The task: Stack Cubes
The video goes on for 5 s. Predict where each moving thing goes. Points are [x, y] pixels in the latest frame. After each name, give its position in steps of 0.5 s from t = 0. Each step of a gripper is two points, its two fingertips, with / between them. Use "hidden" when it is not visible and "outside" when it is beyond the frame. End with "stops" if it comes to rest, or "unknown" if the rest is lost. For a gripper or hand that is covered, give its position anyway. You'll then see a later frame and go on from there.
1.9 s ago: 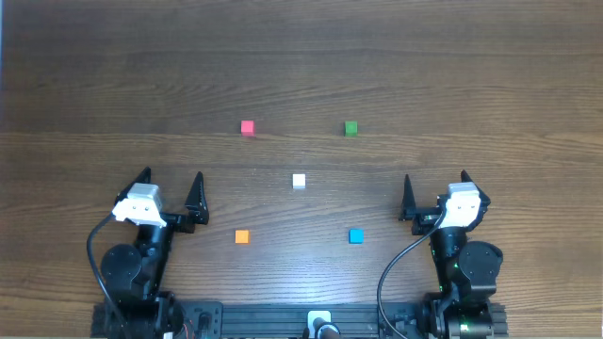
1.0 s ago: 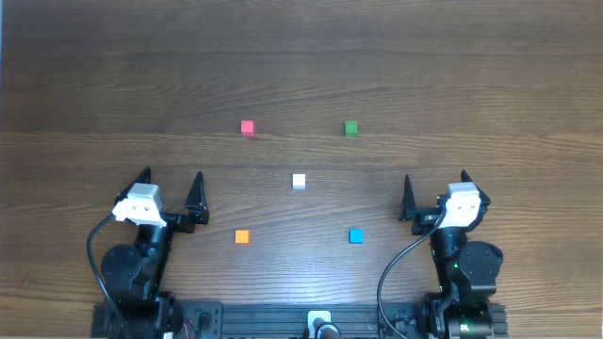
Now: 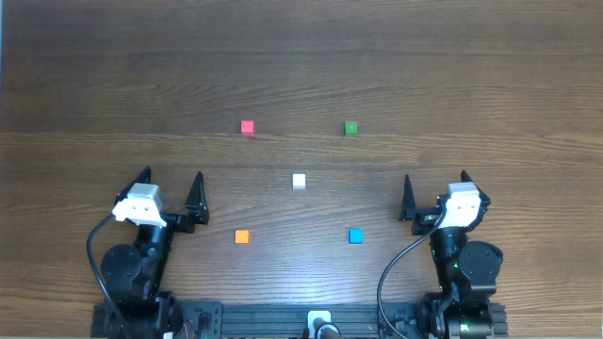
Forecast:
left gripper: [148, 168]/[201, 171] [159, 135]/[209, 140] [194, 102]/[241, 105] [221, 102]/[260, 104] [231, 118]/[260, 120] [242, 129]/[263, 131] [256, 133]/[273, 135] [270, 140]/[283, 142] [281, 156]/[294, 157] [292, 172]/[305, 173] [293, 175]/[306, 176]

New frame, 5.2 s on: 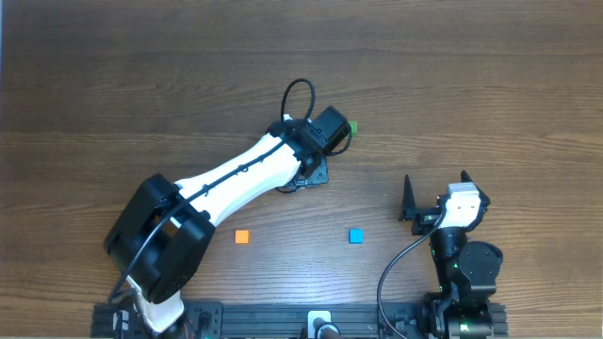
left gripper: [293, 176]/[306, 177] [293, 178]/[306, 179] [292, 178]/[307, 179] [277, 183]/[311, 182] [246, 218]/[287, 212] [230, 236]/[268, 235] [232, 237]/[260, 236] [234, 237]/[252, 237] [237, 236]/[253, 236] [247, 224]/[260, 224] [278, 179]/[291, 179]

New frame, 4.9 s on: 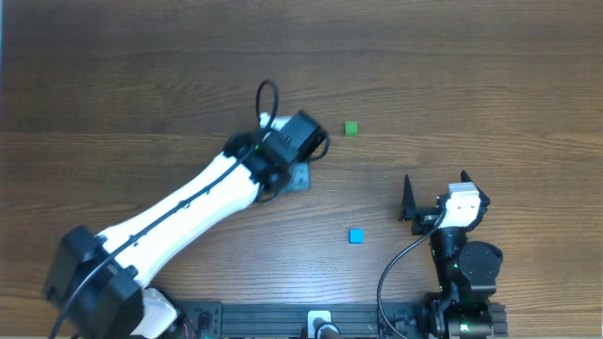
left gripper: [275, 180]/[288, 180] [289, 174]/[302, 174] [294, 173]/[307, 173] [294, 174]/[307, 174] [294, 175]/[307, 175] [294, 175]/[307, 175] [294, 175]/[307, 175] [294, 175]/[307, 175] [237, 140]/[268, 138] [179, 105]/[228, 101] [148, 126]/[204, 128]

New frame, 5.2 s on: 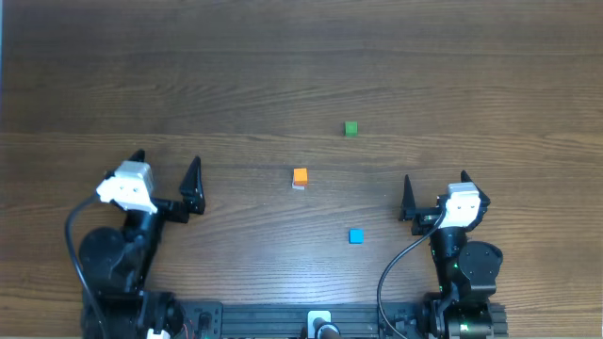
left gripper: [142, 150]/[198, 156] [149, 160]/[203, 168] [155, 166]/[208, 175] stops
right gripper: [407, 174]/[464, 170] [407, 174]/[464, 170] [407, 174]/[464, 170] [407, 174]/[464, 170] [406, 171]/[462, 167] [402, 143]/[457, 138] [378, 105]/[430, 104] [343, 113]/[387, 113] [336, 123]/[371, 123] [341, 129]/[364, 128] [345, 129]/[358, 128]

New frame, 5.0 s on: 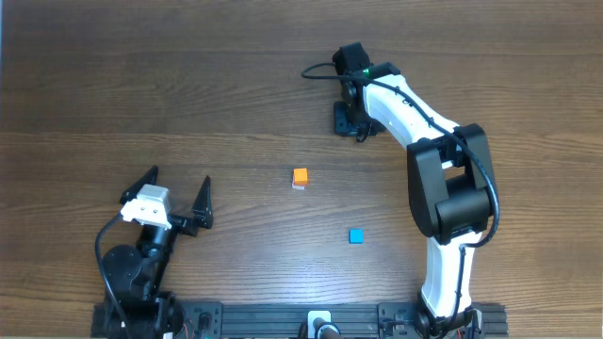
right gripper: [345, 129]/[358, 128] [345, 123]/[358, 122] [301, 135]/[315, 133] [289, 162]/[302, 160] [292, 169]/[305, 168] [292, 170]/[305, 169] [292, 171]/[305, 170] [293, 172]/[306, 171] [294, 172]/[308, 171] [295, 177]/[314, 176] [312, 200]/[339, 198]

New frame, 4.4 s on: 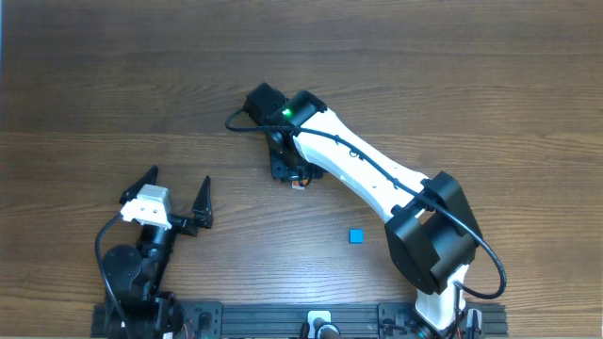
right gripper: [292, 172]/[309, 171] [309, 195]/[334, 194] [326, 218]/[359, 216] [340, 236]/[377, 235] [343, 236]/[368, 235] [349, 236]/[362, 235] [341, 222]/[354, 221] [329, 203]/[342, 202] [302, 170]/[315, 169] [295, 165]/[308, 164] [293, 168]/[306, 167]

